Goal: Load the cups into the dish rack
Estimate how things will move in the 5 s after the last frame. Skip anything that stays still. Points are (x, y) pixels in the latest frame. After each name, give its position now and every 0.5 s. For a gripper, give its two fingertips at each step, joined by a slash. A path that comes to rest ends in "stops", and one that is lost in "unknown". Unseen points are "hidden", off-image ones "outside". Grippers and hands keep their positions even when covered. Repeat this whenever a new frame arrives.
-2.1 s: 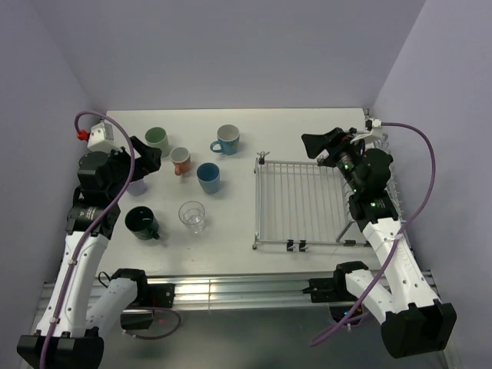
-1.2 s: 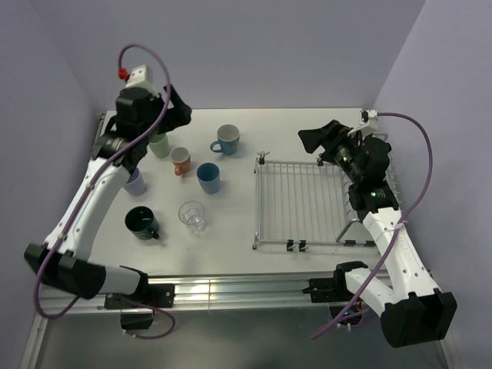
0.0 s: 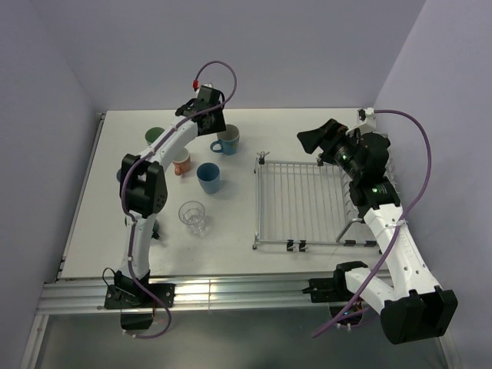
blue floral mug: (227, 140) (227, 140) (226, 141) (228, 137) (230, 134) (232, 134) (236, 139) (239, 143) (241, 144) (243, 143) (251, 144)
robot's left gripper: (208, 132)/(221, 129) (211, 142)/(222, 140) (218, 140)/(220, 139) (209, 106)/(211, 106) (224, 120)/(225, 120) (231, 132)/(231, 131) (237, 138)/(237, 137) (241, 141)/(240, 140) (244, 143)/(244, 143) stops
robot's right gripper: (300, 133)/(318, 141) (299, 134)/(318, 141) (299, 134)/(317, 142) (298, 134)/(317, 141) (270, 138)/(287, 132) (258, 150)/(272, 135) (248, 155)/(261, 138) (237, 160)/(249, 144) (233, 158)/(245, 144) (234, 157)/(246, 144) (241, 155)/(256, 144)

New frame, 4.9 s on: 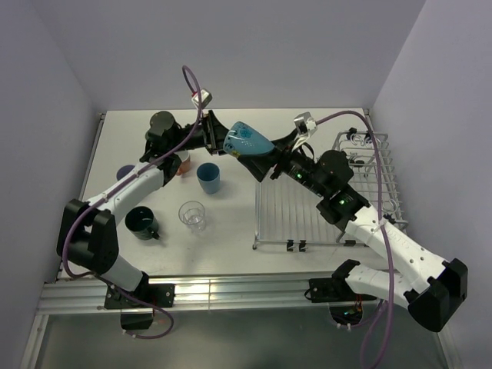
blue floral mug: (249, 142) (260, 149) (277, 158) (300, 170) (307, 172) (307, 174) stops
robot's left gripper: (247, 145)/(247, 143) (237, 132)/(240, 128) (216, 112)/(224, 106) (208, 111)/(218, 106) (210, 115)/(220, 110) (209, 115)/(218, 110) (209, 116)/(219, 110) stops
robot's right gripper: (240, 155)/(254, 144) (249, 161)/(267, 151) (273, 154)/(296, 150) (288, 174)/(311, 172) (298, 173)/(320, 173) (296, 176)/(317, 177) (298, 175)/(319, 175) (298, 175)/(321, 175) (298, 172)/(323, 173) (292, 165)/(318, 165) (294, 163)/(321, 163)

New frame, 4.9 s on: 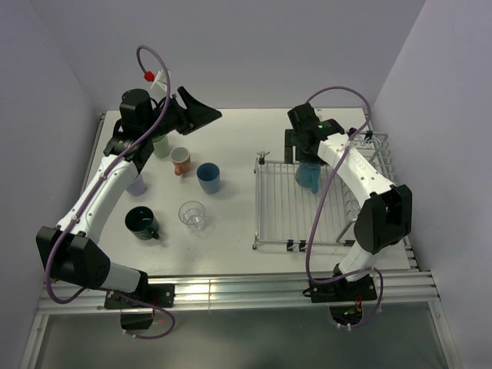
blue floral mug: (308, 176) (308, 176) (308, 176) (308, 176) (309, 176) (311, 176) (314, 176) (320, 177) stops
robot's left gripper: (211, 119)/(220, 113) (211, 119)/(220, 113) (209, 121)/(219, 115) (208, 126)/(219, 120) (208, 130)/(219, 124) (208, 130)/(219, 124) (208, 130)/(219, 124) (208, 131)/(219, 124) (208, 130)/(219, 124) (205, 138)/(218, 131) (190, 153)/(207, 147)
robot's right gripper: (294, 163)/(321, 163) (295, 160)/(322, 161) (289, 161)/(294, 161) (292, 174)/(292, 174) (296, 175)/(296, 175) (298, 174)/(298, 174) (303, 175)/(303, 175) (309, 176)/(309, 176) (309, 176)/(309, 176) (307, 169)/(309, 169) (295, 160)/(303, 159)

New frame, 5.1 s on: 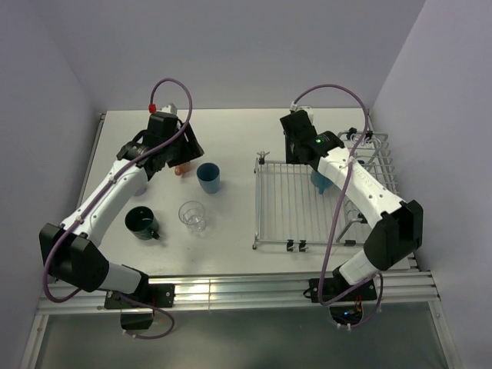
plain blue tumbler: (208, 178) (208, 178) (208, 178) (211, 161) (224, 138) (235, 149) (237, 147) (240, 145) (270, 136) (292, 152) (294, 160)
robot's left gripper: (185, 158)/(202, 152) (183, 172)/(200, 167) (194, 181)/(201, 179) (199, 158)/(200, 157) (221, 142)/(221, 142) (239, 149)/(239, 148) (242, 147)/(241, 147) (245, 148)/(242, 146) (201, 123)/(205, 118) (181, 129)/(193, 121) (178, 135)/(191, 127)
robot's right gripper: (292, 157)/(301, 157) (285, 159)/(293, 158) (284, 159)/(292, 158) (285, 154)/(295, 154) (260, 145)/(283, 141) (242, 150)/(258, 143) (236, 155)/(248, 148) (239, 153)/(250, 149) (268, 142)/(286, 141) (286, 160)/(307, 159) (291, 166)/(311, 164)

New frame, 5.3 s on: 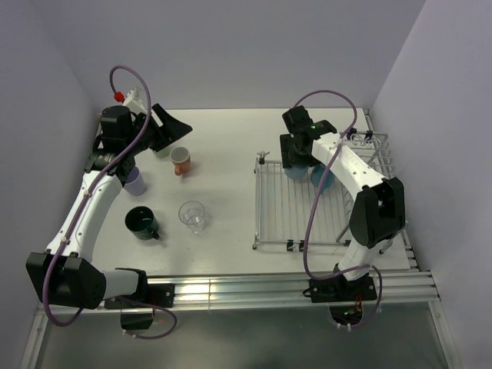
robot's left gripper: (177, 135)/(190, 128) (176, 136)/(189, 128) (176, 136)/(189, 128) (176, 136)/(189, 128) (176, 136)/(189, 128) (176, 137)/(189, 129) (176, 138)/(189, 130) (176, 138)/(189, 130) (176, 139)/(190, 130) (176, 139)/(190, 130) (169, 144)/(184, 134)

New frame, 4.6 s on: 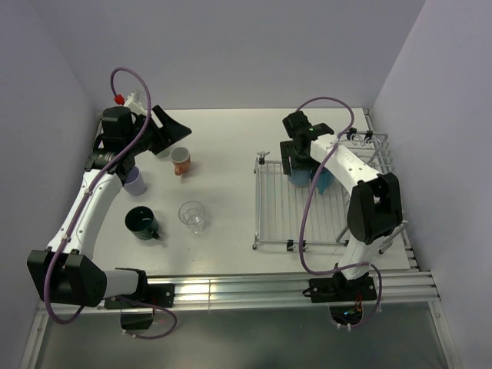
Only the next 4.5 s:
small orange mug: (181, 160) (181, 160) (181, 160) (181, 160) (181, 160) (192, 137) (210, 121) (221, 130) (227, 133) (229, 132)
robot's left gripper: (176, 139)/(189, 130) (165, 147)/(180, 137) (161, 154)/(173, 147) (166, 160)/(174, 155) (171, 164)/(173, 163) (177, 129)/(179, 127) (206, 127)/(207, 127) (221, 128)/(221, 128) (226, 131)/(226, 131) (226, 129)/(226, 128)
robot's right gripper: (292, 174)/(314, 172) (288, 164)/(312, 161) (275, 163)/(298, 159) (274, 160)/(296, 156) (273, 161)/(296, 157) (268, 157)/(291, 154) (242, 144)/(261, 138) (232, 140)/(247, 131) (230, 138)/(246, 130) (229, 134)/(245, 126)

